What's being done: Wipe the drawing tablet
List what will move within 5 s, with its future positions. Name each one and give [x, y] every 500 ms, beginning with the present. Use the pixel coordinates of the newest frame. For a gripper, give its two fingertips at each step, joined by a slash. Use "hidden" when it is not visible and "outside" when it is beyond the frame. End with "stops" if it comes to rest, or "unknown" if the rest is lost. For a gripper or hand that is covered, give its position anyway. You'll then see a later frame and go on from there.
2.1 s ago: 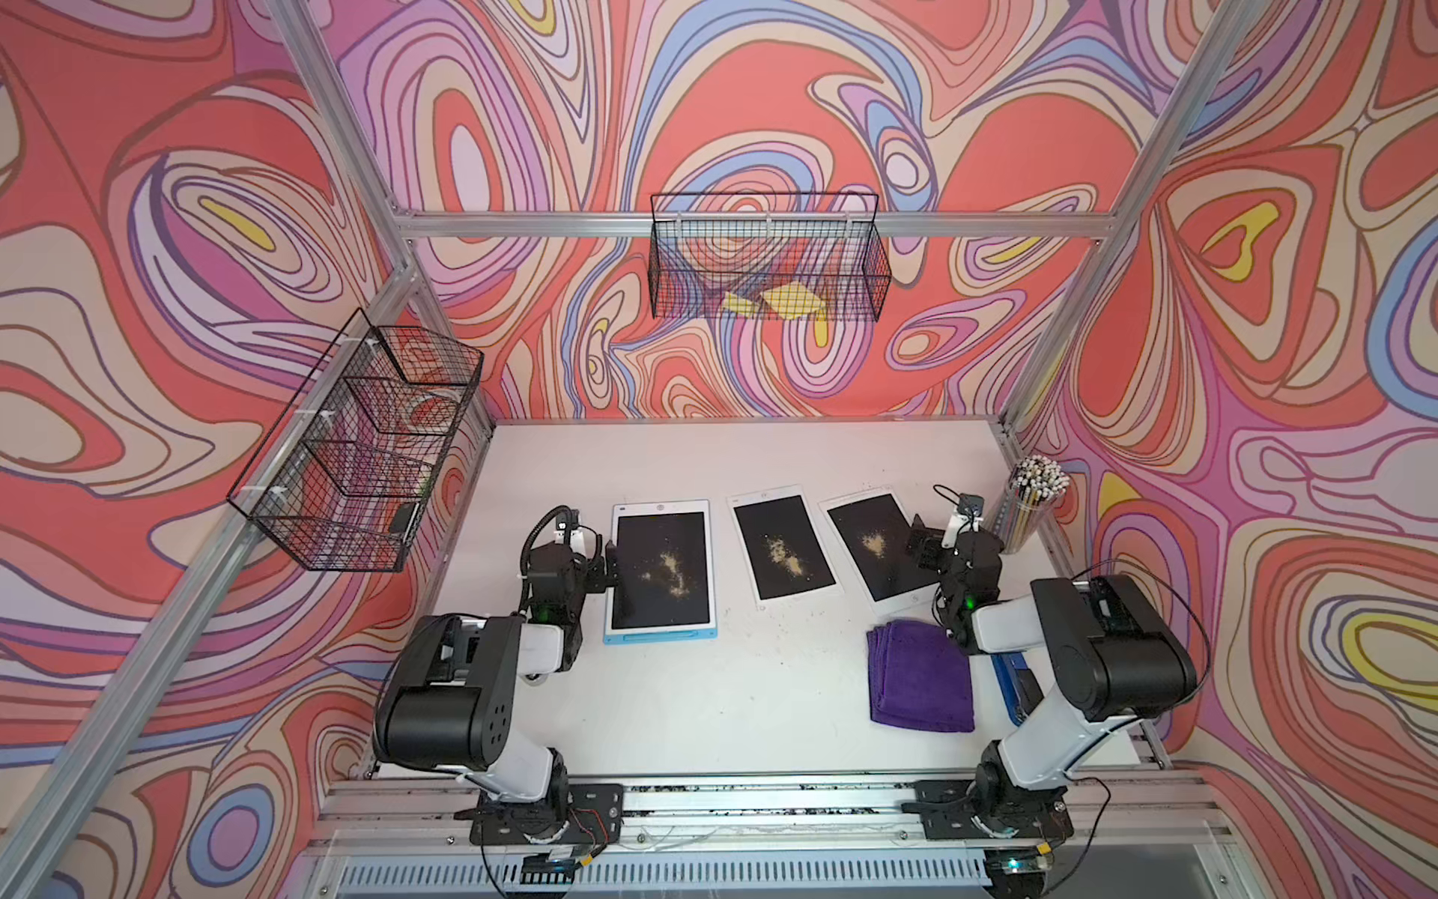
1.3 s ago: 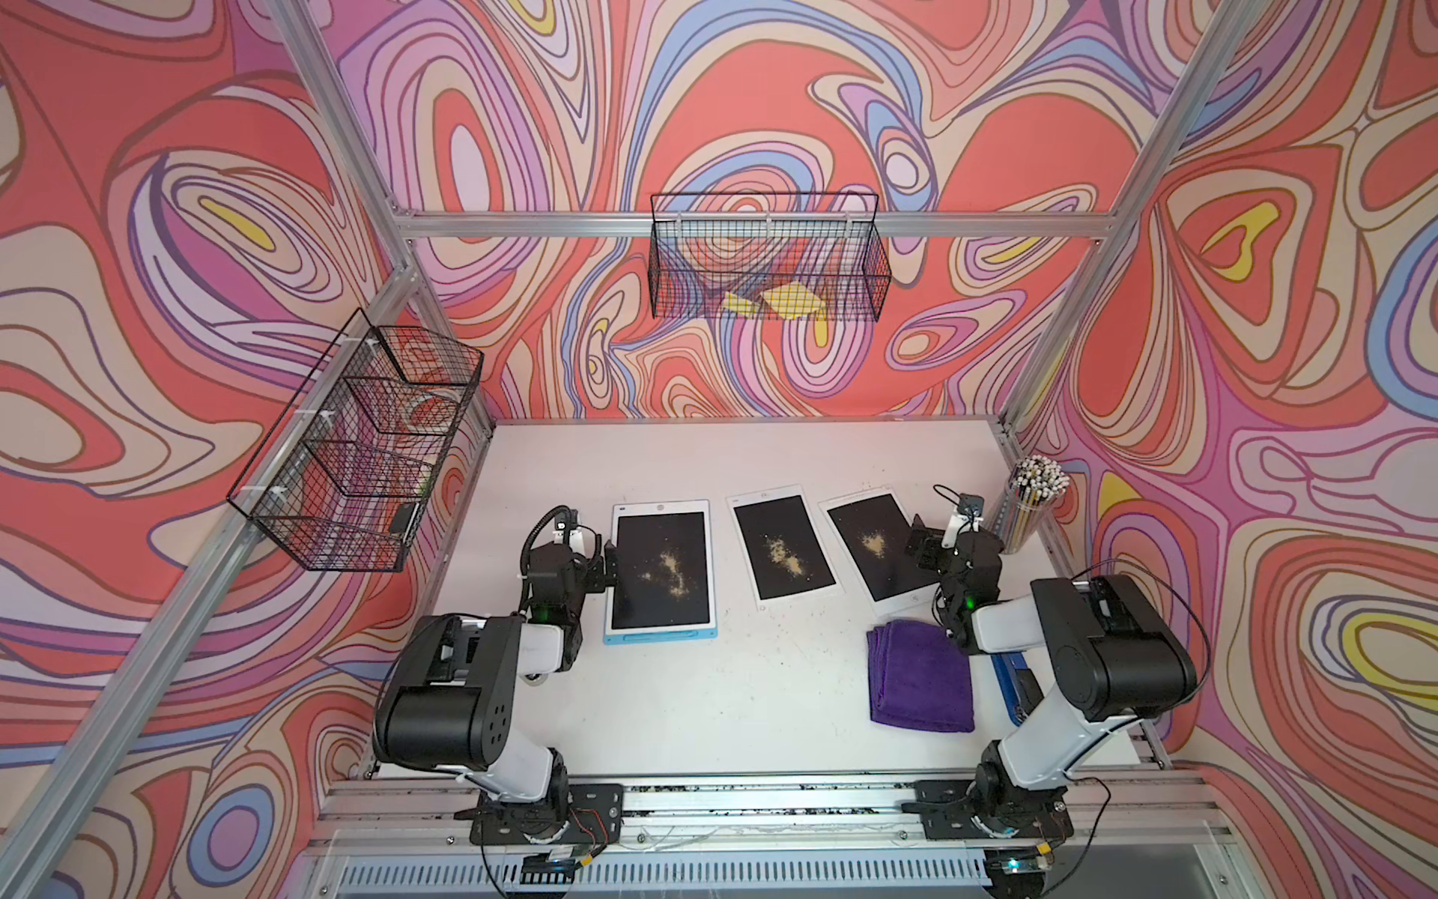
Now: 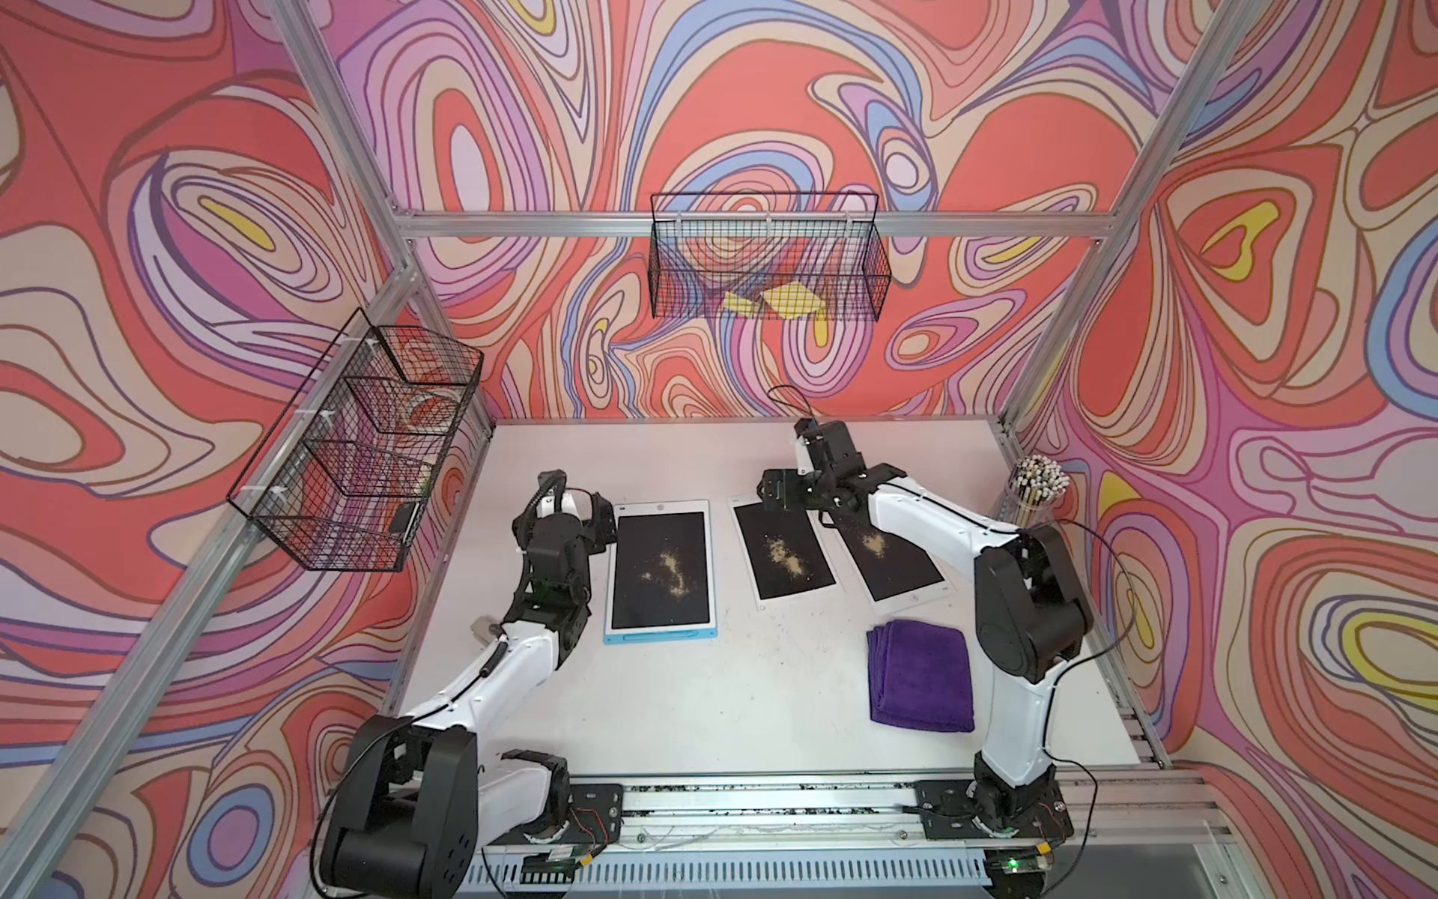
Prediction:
white drawing tablet with blue edge: [661, 571] [661, 571] [661, 571] [661, 571] [667, 578] [684, 599] [710, 621] [721, 629] stops
robot's left gripper: [535, 504]/[595, 493] [562, 549]/[611, 522] [592, 577]/[621, 552] [599, 594]/[628, 569] [612, 605]/[639, 581] [628, 633]/[656, 612] [656, 659]/[688, 644] [645, 672]/[682, 658] [651, 642]/[692, 634] [654, 619]/[693, 611] [659, 626]/[697, 618]
robot's right gripper: [756, 490]/[801, 490] [693, 535]/[730, 532] [691, 552]/[727, 553] [693, 572]/[729, 573] [685, 583]/[720, 582] [702, 620]/[739, 618] [731, 643]/[769, 642] [772, 601]/[825, 596] [878, 640]/[939, 656] [882, 663]/[940, 683] [881, 651]/[938, 671]

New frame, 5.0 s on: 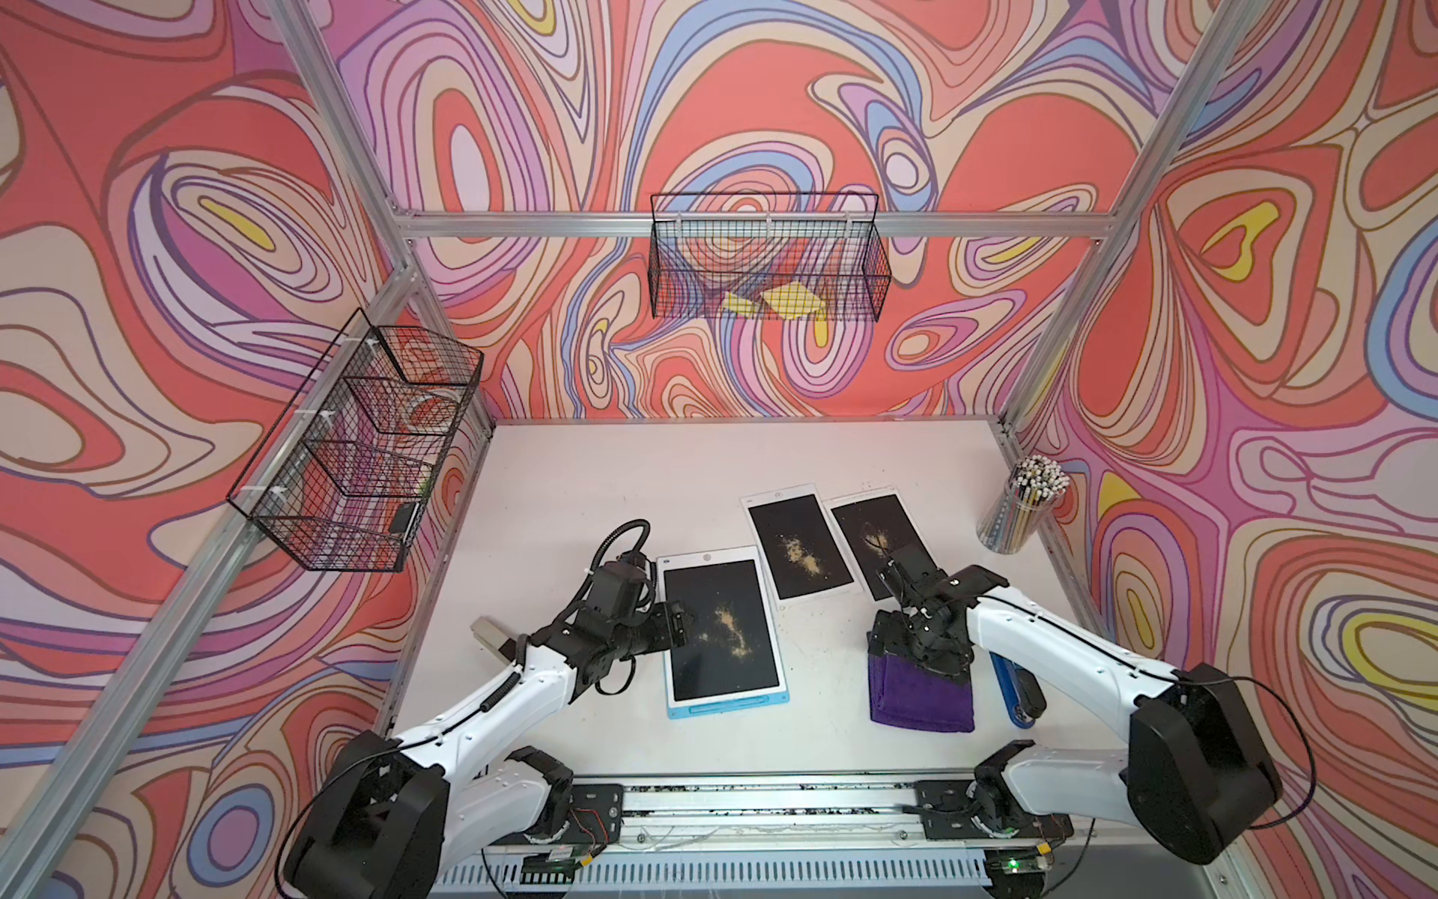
purple cloth: [921, 676] [921, 676] [908, 675] [883, 672] [874, 670] [834, 628] [793, 587] [748, 584] [739, 594] [724, 613] [703, 643]
robot's left gripper: [659, 626]/[697, 618] [665, 626]/[702, 618] [664, 624]/[700, 616] [663, 626]/[699, 617] [658, 630]/[695, 620] [659, 619]/[696, 609] [667, 556]/[674, 556] [654, 569]/[678, 567] stops
robot's right gripper: [881, 651]/[938, 671] [886, 664]/[944, 687] [870, 662]/[925, 685] [849, 664]/[902, 685] [853, 665]/[884, 678] [858, 662]/[863, 664] [787, 581]/[794, 580] [740, 580]/[746, 578] [730, 594]/[736, 592] [719, 601]/[726, 599] [694, 634]/[702, 632]

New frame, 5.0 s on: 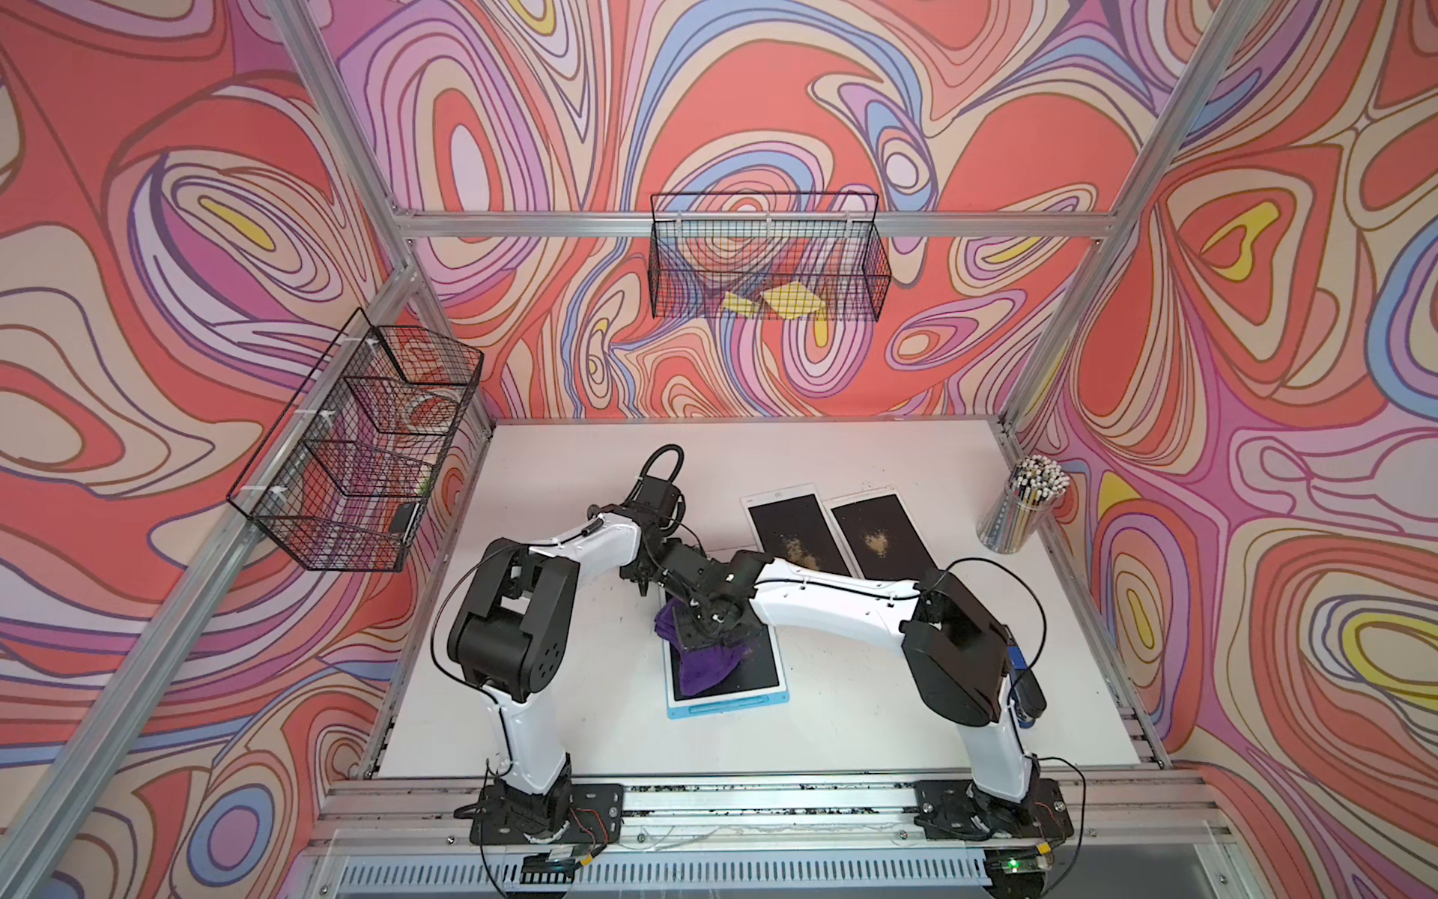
white drawing tablet with blue edge: [721, 629] [721, 629] [733, 630] [756, 633] [784, 639] [799, 646] [791, 649] [789, 650] [789, 646] [774, 644] [739, 649]
purple cloth: [703, 643] [703, 645] [726, 647] [770, 650] [816, 652] [840, 659] [827, 661] [815, 653] [810, 645] [785, 655] [731, 683]
small white tablet with dusty black screen: [800, 544] [800, 544] [804, 543] [814, 538] [827, 532] [832, 531] stops
small white tablet with dusty black screen: [888, 546] [888, 546] [892, 543] [903, 537] [919, 530] stops
robot's left gripper: [652, 572]/[670, 571] [653, 572]/[672, 571] [655, 572]/[672, 571] [656, 573]/[674, 572] [656, 574]/[674, 572] [713, 567]/[740, 573] [728, 653]/[755, 655] [745, 672]/[773, 668] [725, 685]/[755, 678] [725, 652]/[750, 641] [673, 632]/[699, 621]
robot's right gripper: [694, 634]/[701, 632] [695, 634]/[703, 634] [723, 632]/[731, 633] [763, 633]/[770, 634] [829, 642]/[837, 644] [839, 648]/[847, 650] [818, 646]/[827, 647] [788, 632]/[845, 630] [814, 631]/[866, 637] [802, 645]/[848, 653] [728, 710]/[775, 712]

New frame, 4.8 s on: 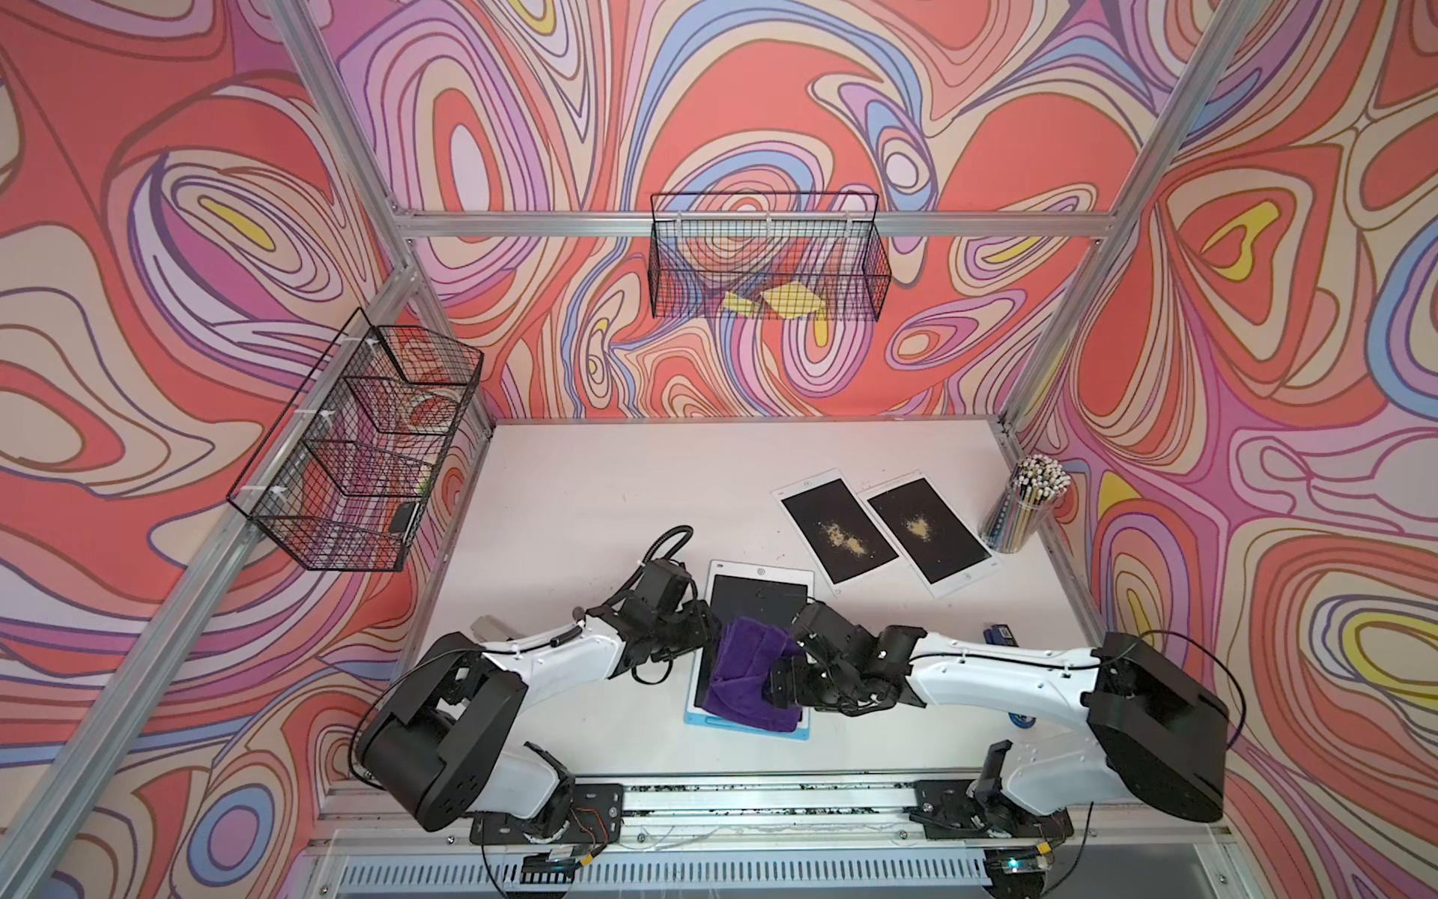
white drawing tablet with blue edge: [753, 650] [719, 647] [748, 663] [756, 666] [764, 669] [767, 670] [750, 661] stops
purple cloth: [755, 674] [694, 697] [710, 685] [718, 683] [726, 681] [728, 674] [710, 656] [710, 657] [709, 659] [710, 661] [731, 663]
robot's left gripper: [690, 636]/[717, 625] [677, 616]/[703, 607] [724, 610]/[746, 603] [714, 614]/[741, 611] [674, 634]/[706, 629] [670, 664]/[701, 653] [657, 632]/[685, 619] [648, 644]/[677, 633] [639, 643]/[668, 631] stops
robot's right gripper: [762, 696]/[809, 700] [696, 720]/[745, 723] [702, 691]/[755, 700] [756, 623]/[807, 641] [815, 639]/[868, 651] [816, 656]/[865, 668] [800, 667]/[848, 680] [719, 649]/[769, 645] [683, 661]/[731, 646] [697, 658]/[714, 653] [720, 650]/[724, 649]

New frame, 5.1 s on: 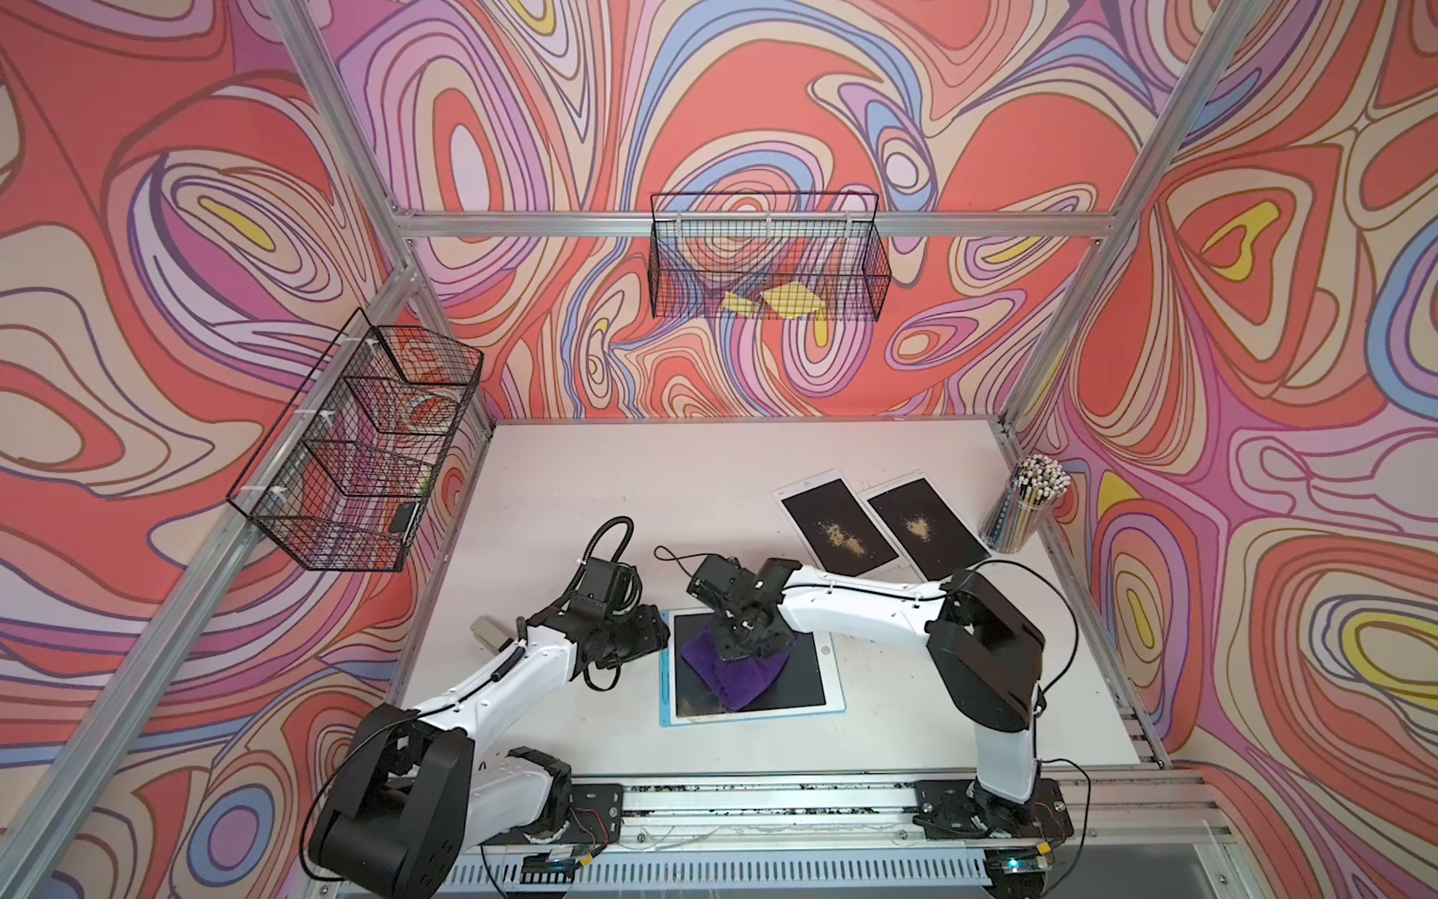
purple cloth: [735, 663] [753, 660] [762, 659] [759, 660] [748, 661] [749, 671] [751, 689] [774, 695] [841, 663] [765, 659] [738, 649]
robot's left gripper: [638, 645]/[668, 633] [658, 651]/[672, 647] stops
robot's right gripper: [740, 645]/[744, 644] [769, 645]/[773, 644] [749, 646]/[773, 641] [733, 656]/[769, 644] [743, 652]/[745, 652] [717, 669]/[722, 667] [692, 682]/[698, 679] [787, 684]/[793, 682] [835, 642]/[841, 642] [745, 651]/[751, 649] [735, 634]/[741, 632]

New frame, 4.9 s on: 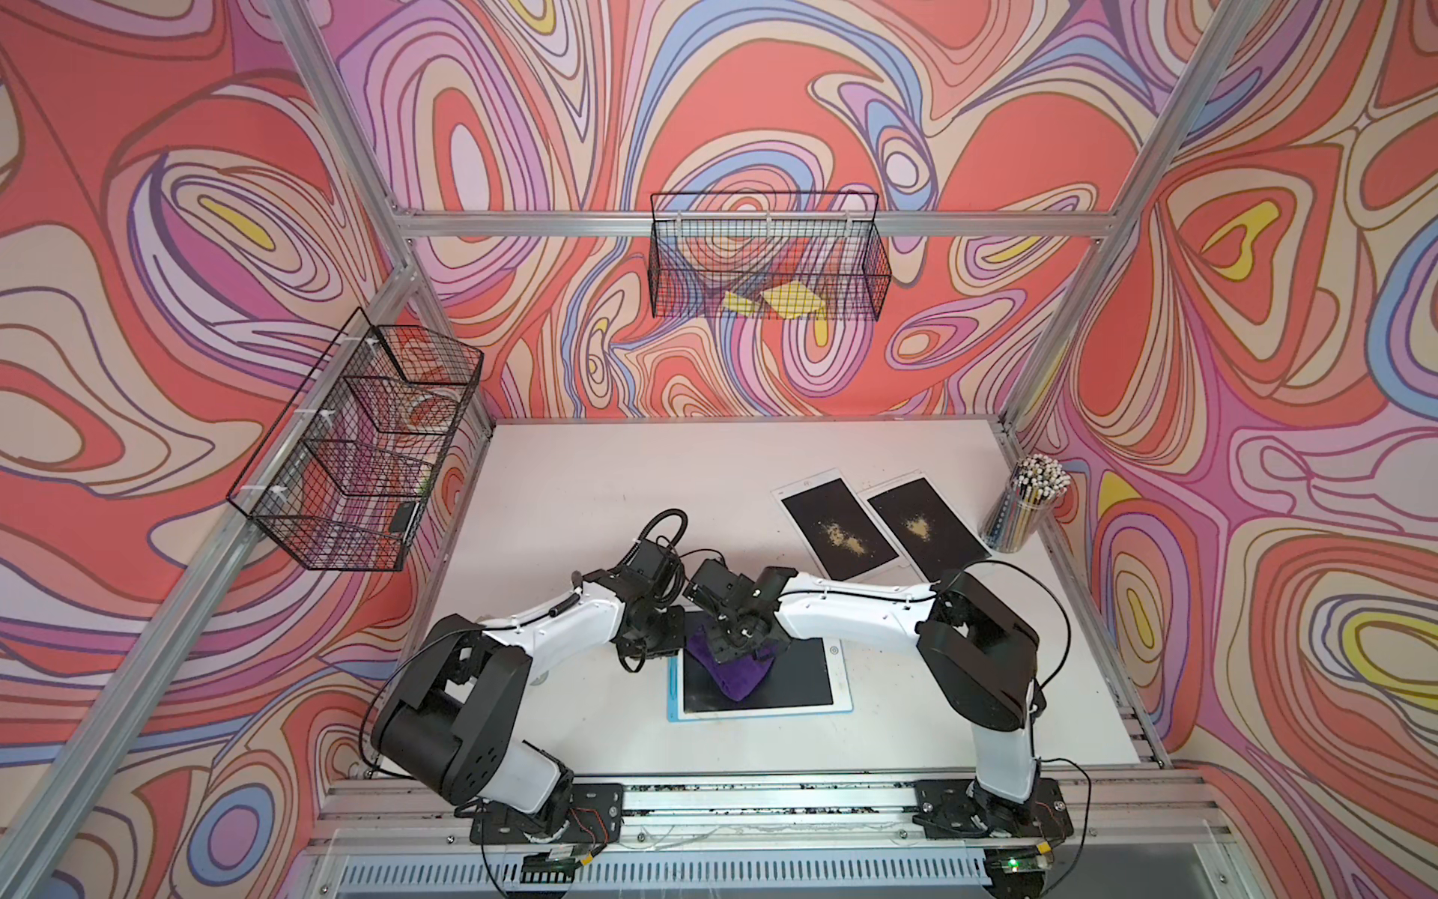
purple cloth: [733, 652] [760, 639] [787, 626] [751, 684] [731, 716] [781, 639] [755, 664] [730, 675] [736, 675] [802, 677] [835, 664]
robot's right gripper: [728, 640]/[733, 638] [859, 642]/[865, 642] [789, 616]/[794, 615] [702, 681]/[708, 679] [727, 699]/[732, 698] [772, 638]/[777, 639] [700, 760]/[704, 758] [733, 659]/[736, 661] [718, 677]/[721, 681] [830, 668]/[833, 672] [850, 628]/[853, 632]

